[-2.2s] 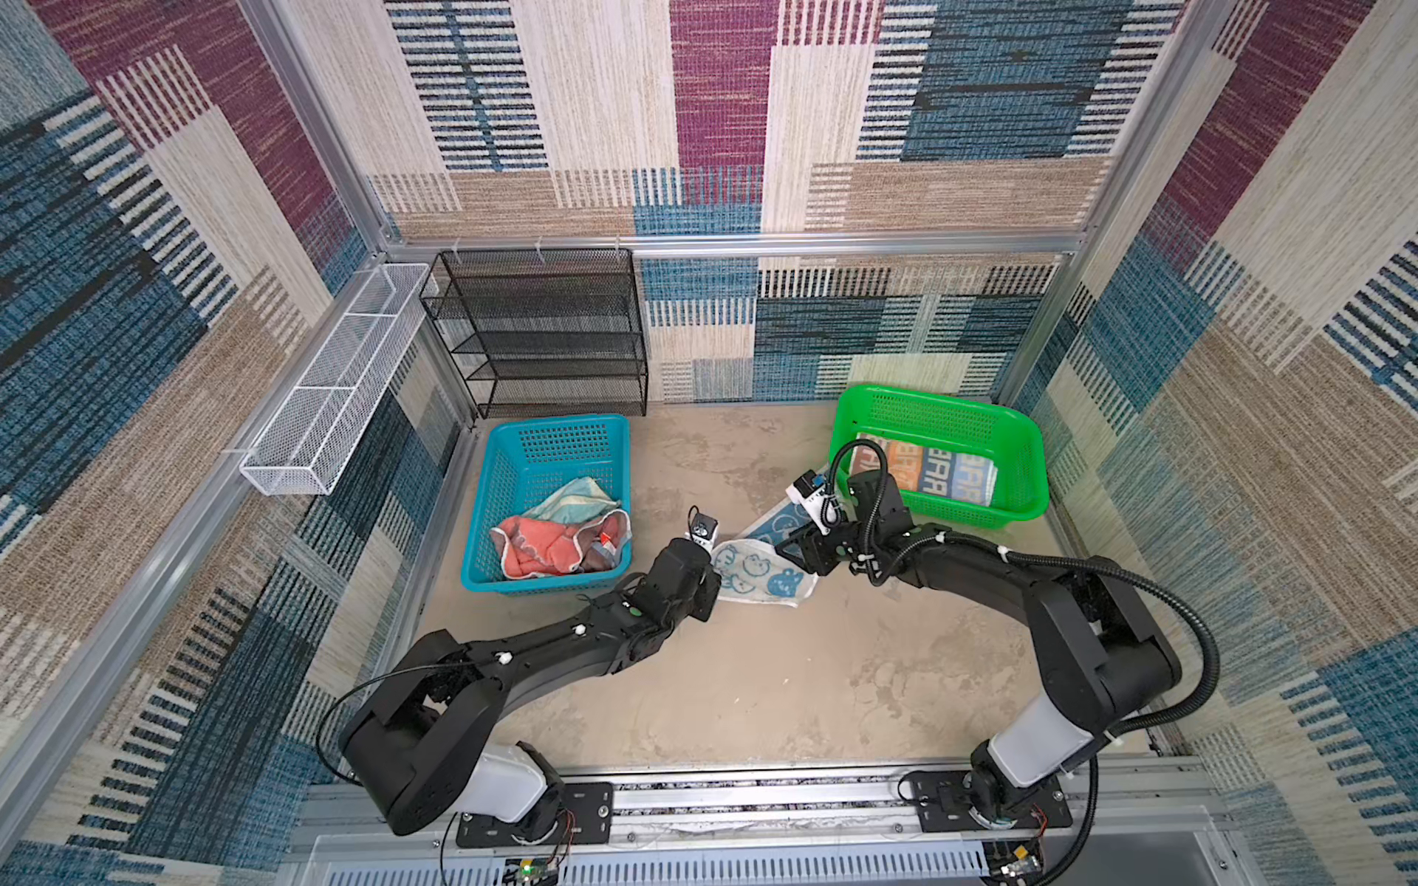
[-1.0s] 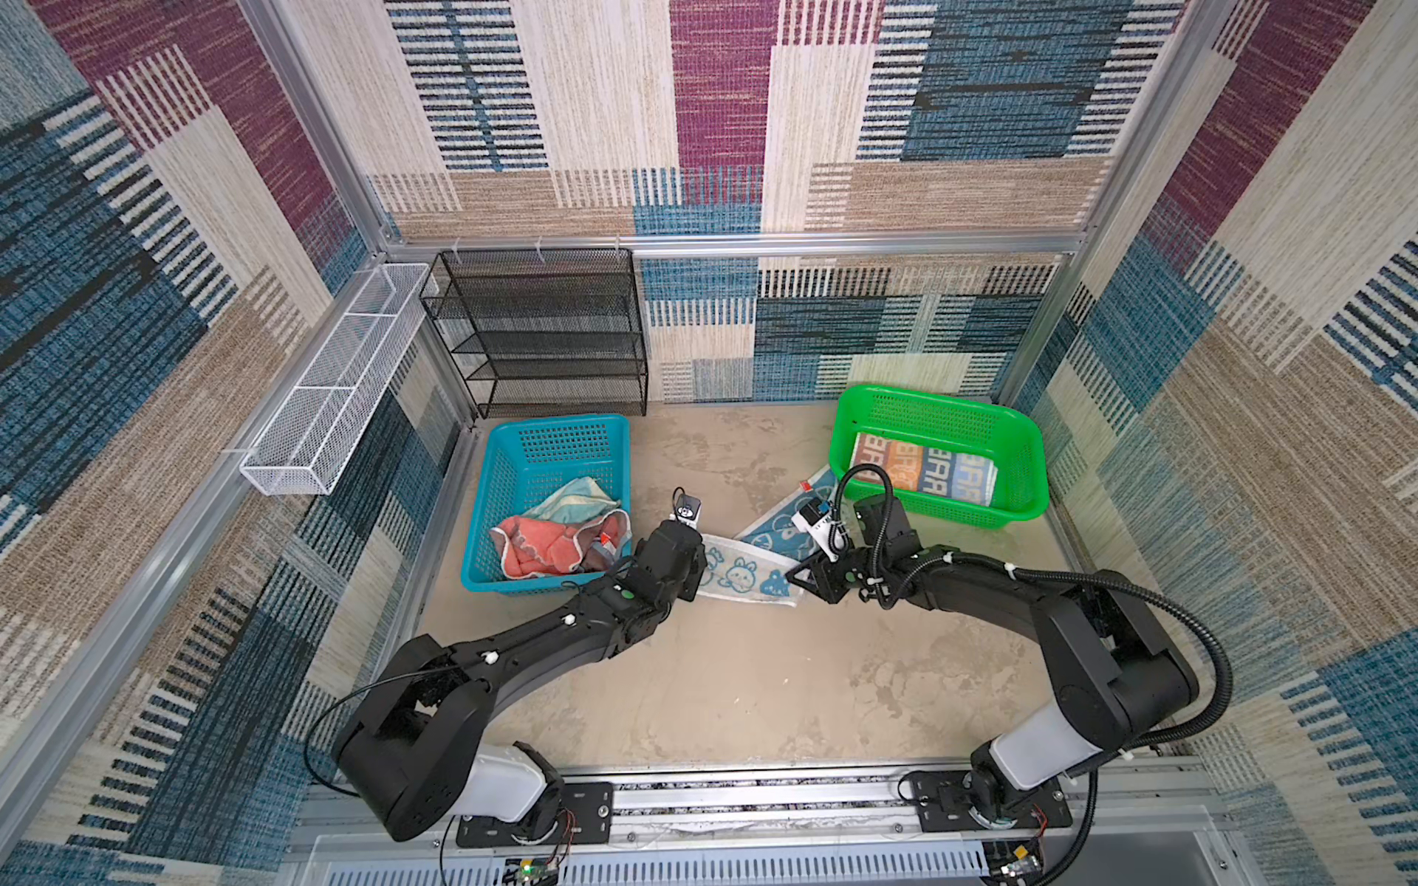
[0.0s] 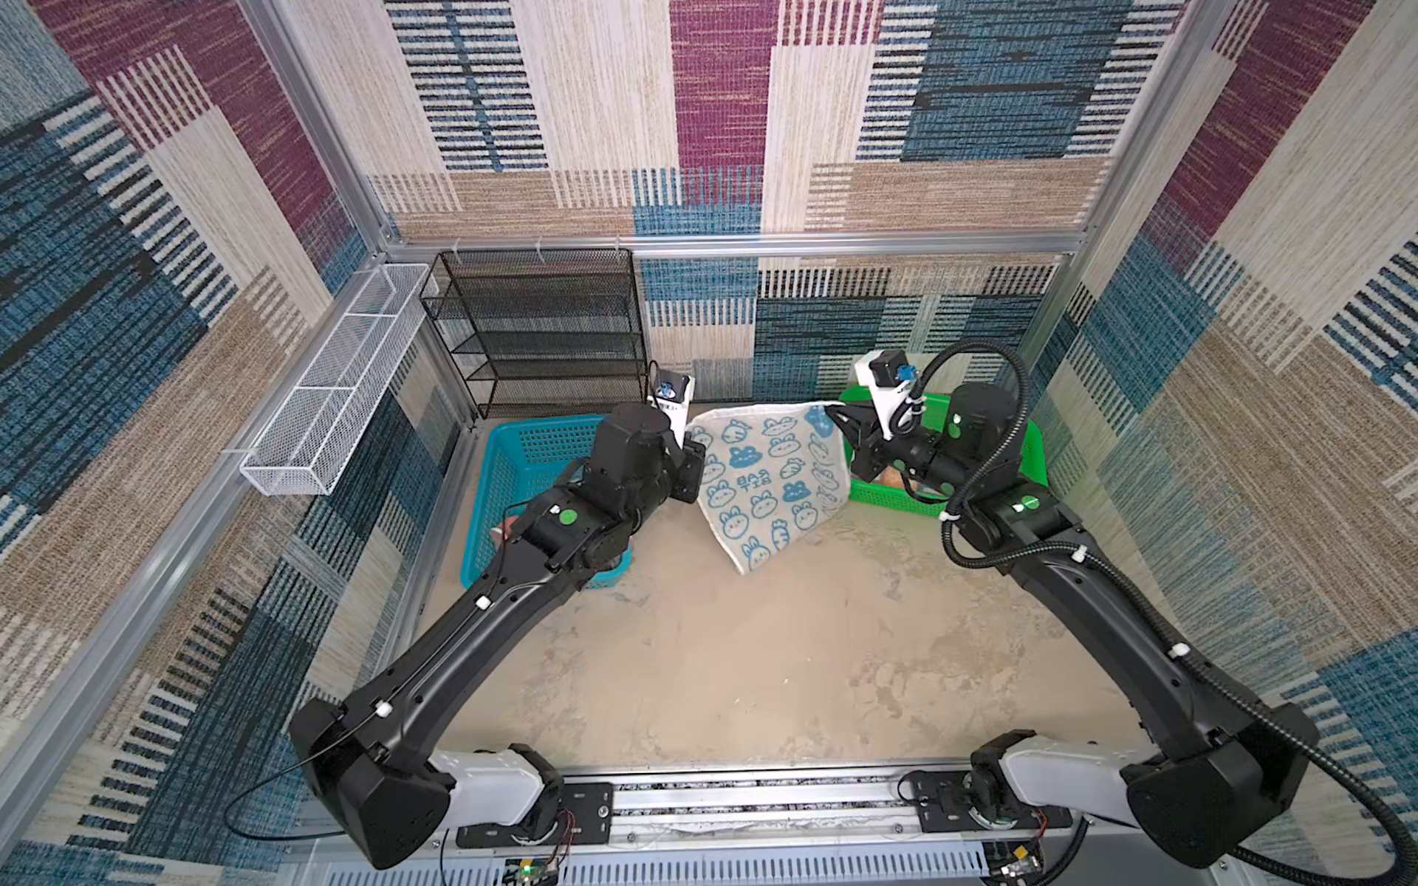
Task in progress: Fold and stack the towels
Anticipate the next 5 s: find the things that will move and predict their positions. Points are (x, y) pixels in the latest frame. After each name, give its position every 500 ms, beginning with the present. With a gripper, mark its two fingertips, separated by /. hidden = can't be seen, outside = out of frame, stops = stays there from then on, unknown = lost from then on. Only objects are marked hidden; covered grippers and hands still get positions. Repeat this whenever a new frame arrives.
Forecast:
blue and white bunny towel: (769, 476) (773, 467) (756, 507) (741, 530) (735, 501) (733, 522) (734, 534) stops
robot's left gripper: (686, 436)/(689, 437) (678, 424)/(682, 426) (665, 426)/(669, 428) (662, 409)/(665, 409) (671, 406)/(674, 407) (675, 464)/(677, 464) (673, 498)/(676, 498) (680, 547)/(683, 547) (682, 568)/(684, 568) (672, 556)/(685, 558) (666, 574)/(680, 576)
robot's right gripper: (826, 407)/(827, 406) (867, 387)/(868, 386) (851, 397)/(852, 395) (811, 403)/(812, 402) (811, 399)/(812, 399) (803, 461)/(804, 461) (801, 505)/(802, 505) (805, 551)/(808, 550) (804, 576)/(810, 573) (795, 570)/(803, 564) (795, 586)/(803, 581)

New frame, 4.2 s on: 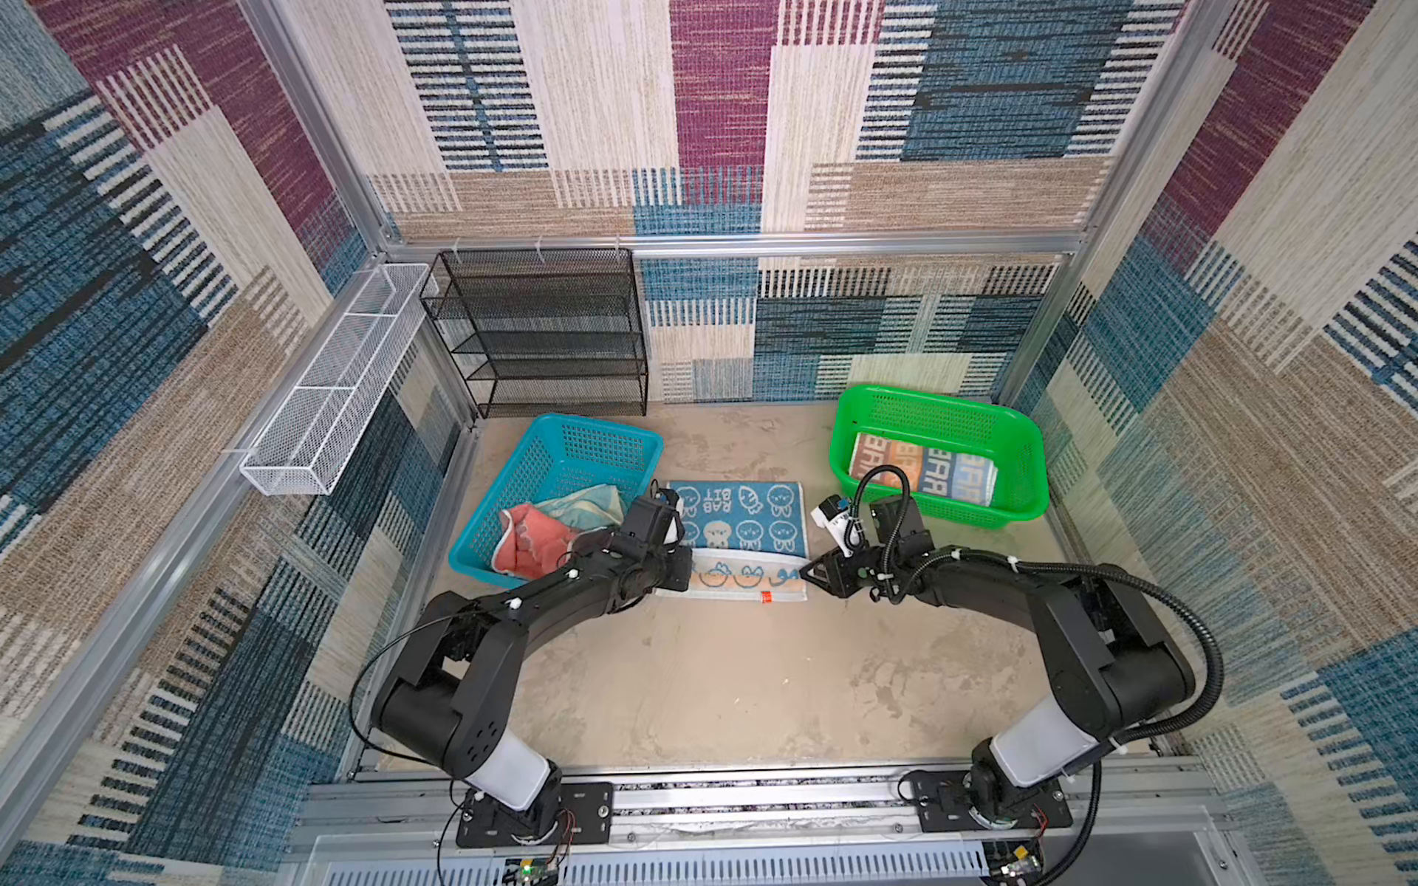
blue and white bunny towel: (736, 540) (736, 542) (736, 544) (743, 552) (762, 571) stops
robot's left gripper: (677, 562)/(685, 563) (672, 561)/(684, 563) (665, 570)/(679, 572) (677, 550)/(692, 552) (679, 524)/(697, 526) (695, 509)/(713, 511) (697, 514)/(713, 516) (696, 518)/(711, 519) (697, 517)/(711, 518) (703, 518)/(709, 518) (709, 518)/(710, 518)
robot's right gripper: (800, 573)/(809, 569) (793, 573)/(800, 567) (792, 569)/(801, 565) (759, 573)/(770, 569) (775, 607)/(786, 603) (785, 590)/(812, 583) (816, 518)/(847, 518) (824, 522)/(852, 524) (828, 517)/(849, 520) (828, 516)/(837, 517) (829, 517)/(830, 517)

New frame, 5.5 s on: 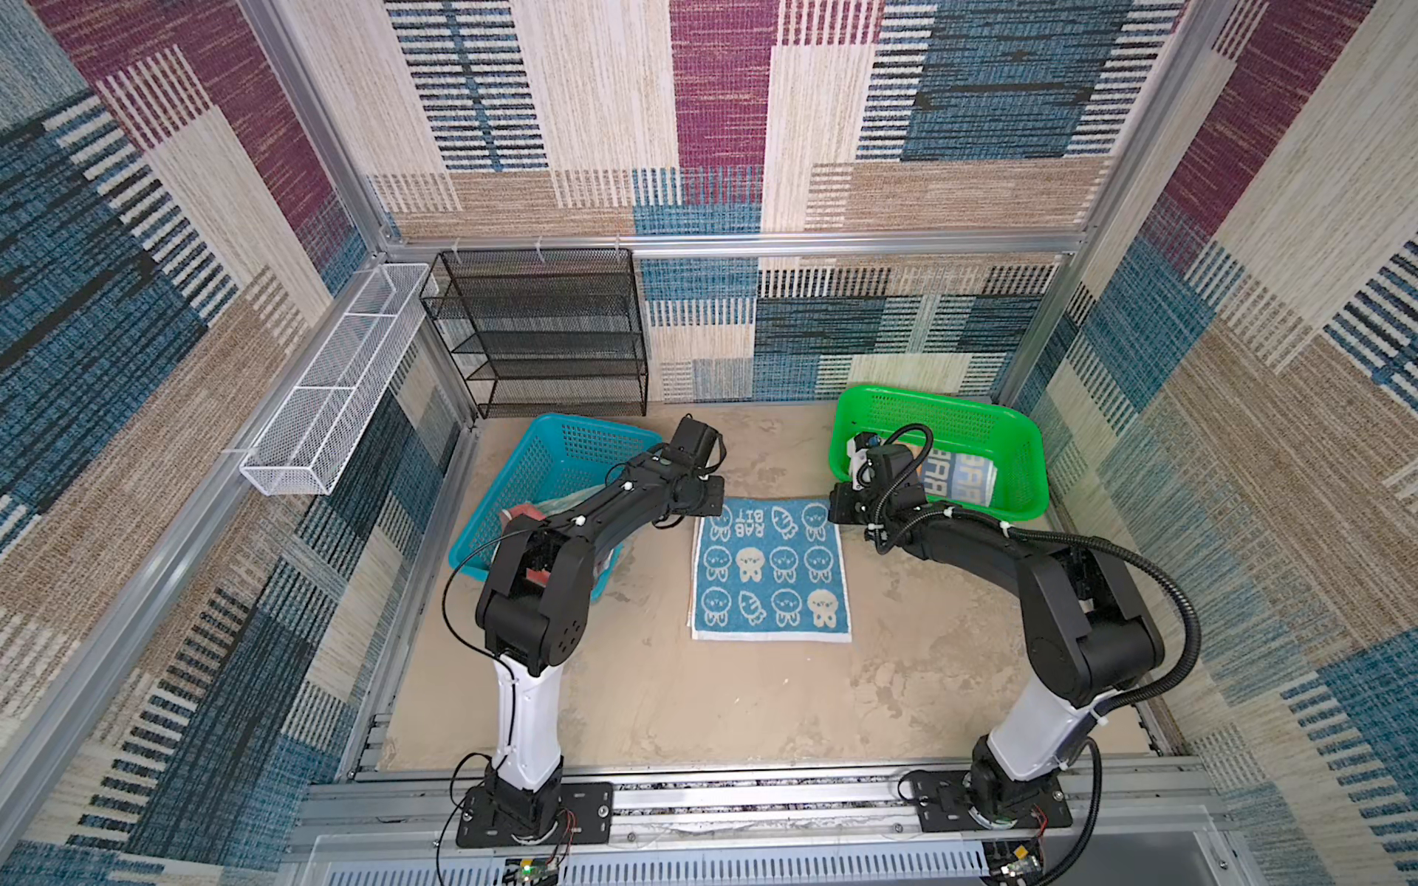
blue and white bunny towel: (771, 569) (756, 530) (756, 554) (758, 565) (759, 567) (760, 567) (760, 567) (760, 563) (753, 545) (753, 492) (761, 457)
robot's left gripper: (705, 500)/(707, 501) (692, 465)/(693, 466) (686, 515)/(688, 515) (689, 558)/(690, 558) (693, 560)/(699, 560) (692, 554)/(702, 556) (704, 572)/(714, 574) (704, 585)/(712, 586) (705, 580)/(723, 582) stops
robot's right gripper: (831, 495)/(832, 495) (830, 471)/(831, 471) (829, 527)/(830, 527) (826, 588)/(826, 588) (822, 597)/(826, 597) (815, 585)/(841, 583) (821, 590)/(848, 593) (804, 576)/(815, 576) (793, 540)/(795, 540) (791, 482)/(793, 482) (789, 449)/(791, 448)

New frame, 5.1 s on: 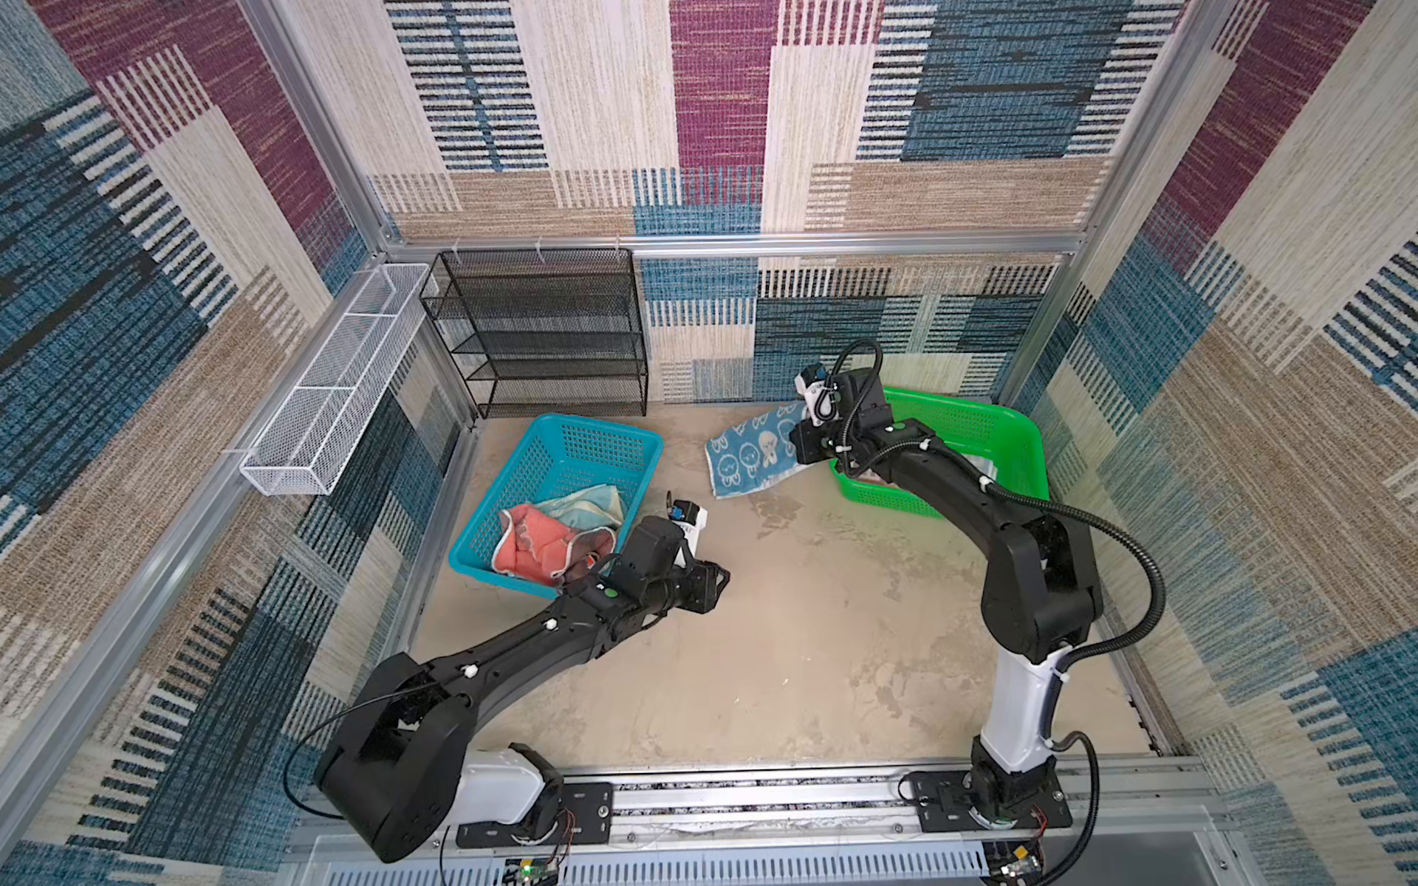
blue and white bunny towel: (762, 450) (818, 419) (873, 423) (908, 459) (916, 466) stops
robot's left gripper: (705, 572)/(728, 577) (692, 566)/(716, 571) (691, 567)/(716, 572) (692, 567)/(717, 573) (690, 571)/(715, 577) (687, 577)/(712, 582) (676, 565)/(706, 570) (616, 529)/(665, 528) (531, 556)/(585, 540) (558, 561)/(587, 552) (574, 544)/(576, 543)
robot's right gripper: (793, 435)/(795, 434) (837, 402)/(840, 402) (917, 418)/(919, 418) (952, 460)/(955, 460) (952, 471)/(968, 473) (936, 471)/(993, 477) (901, 455)/(953, 458) (809, 478)/(844, 464) (782, 527)/(817, 518) (785, 533)/(824, 526) (803, 530)/(847, 531)

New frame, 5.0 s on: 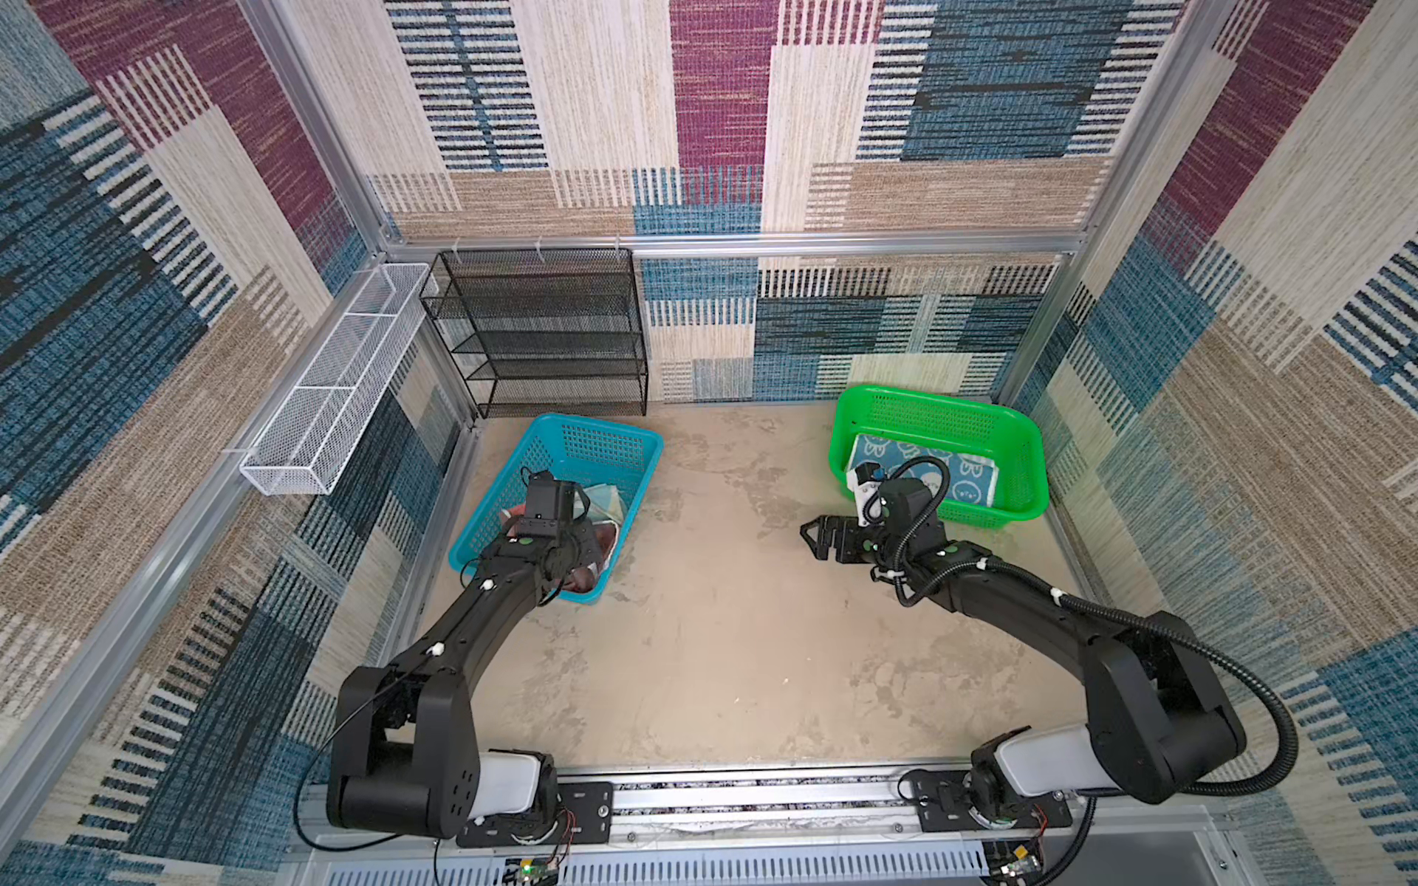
red and brown bear towel: (558, 547) (573, 539) (646, 528) (766, 576) stops
robot's left gripper: (574, 544)/(576, 543) (585, 478)/(587, 478) (700, 460)/(702, 461) (764, 497)/(766, 498) (696, 541)/(698, 541) (667, 544)/(698, 549) (720, 599)/(742, 609) (741, 613)/(763, 627) (739, 613)/(764, 628) (743, 616)/(758, 625) (751, 612)/(753, 613)
robot's right gripper: (803, 530)/(847, 531) (815, 528)/(861, 528) (820, 530)/(868, 531) (839, 529)/(890, 532) (831, 544)/(881, 543) (825, 543)/(876, 541) (817, 536)/(867, 533) (820, 546)/(869, 544) stops

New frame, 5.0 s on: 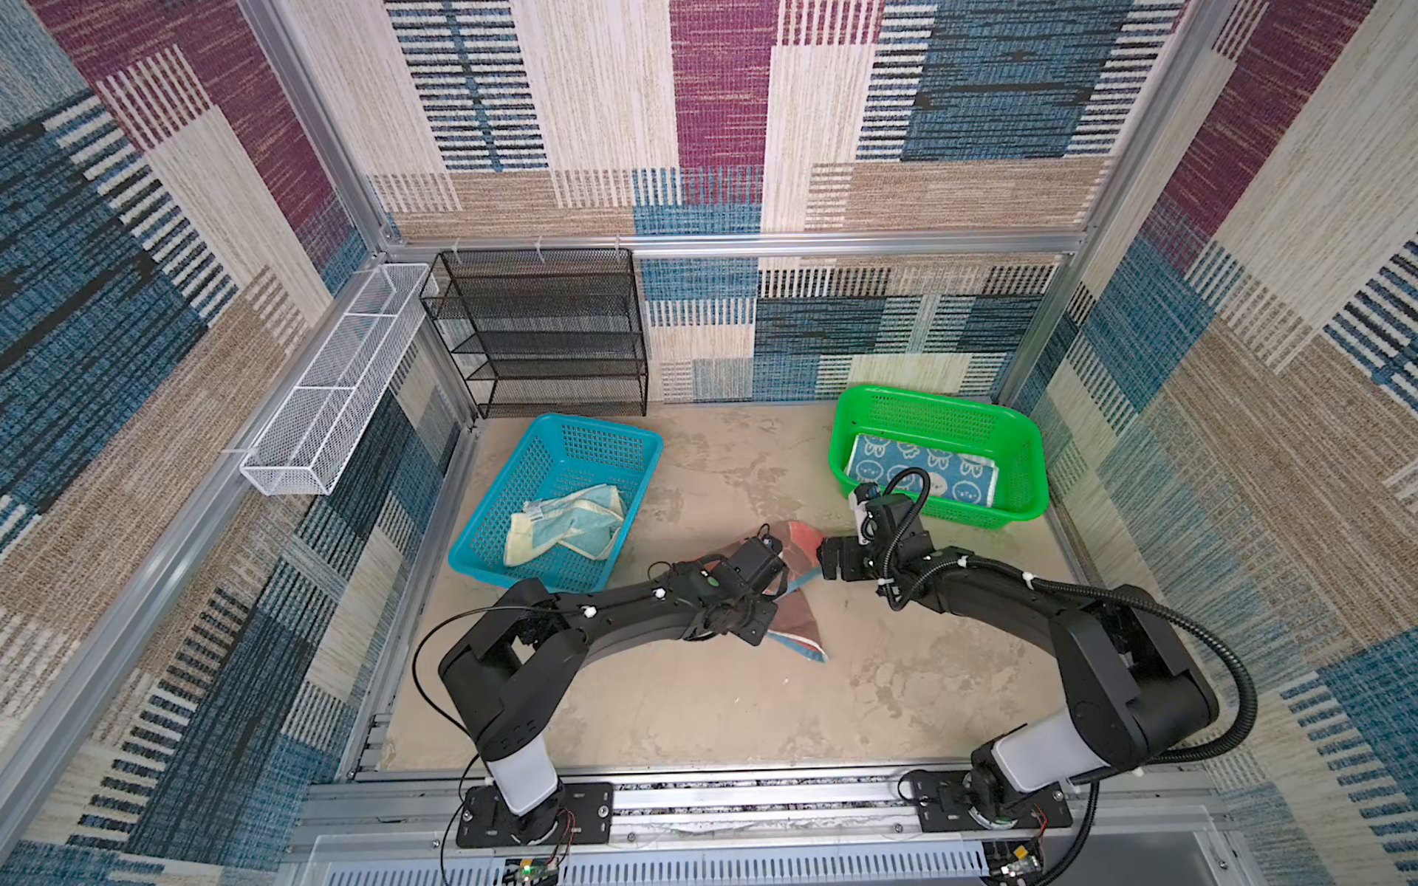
red and brown bear towel: (762, 583) (767, 583) (756, 587) (753, 586) (751, 584) (749, 578) (754, 542) (756, 510) (742, 497) (765, 505) (773, 529)
robot's left gripper: (752, 613)/(753, 614) (723, 593)/(726, 594) (693, 586)/(695, 587) (689, 581)/(691, 582) (690, 582)/(692, 583) (688, 579)/(691, 580) (686, 522)/(688, 522) (689, 432)/(692, 433) (679, 413)/(682, 414) (671, 446)/(674, 448) (673, 455)/(675, 457)
robot's right gripper: (819, 553)/(868, 549) (814, 563)/(856, 542) (816, 582)/(841, 542) (801, 596)/(816, 559) (790, 591)/(802, 562) (791, 572)/(792, 570) (792, 499)/(793, 497) (827, 412)/(828, 411) (845, 397)/(846, 395) (871, 427)/(872, 425) (874, 437)/(875, 435)

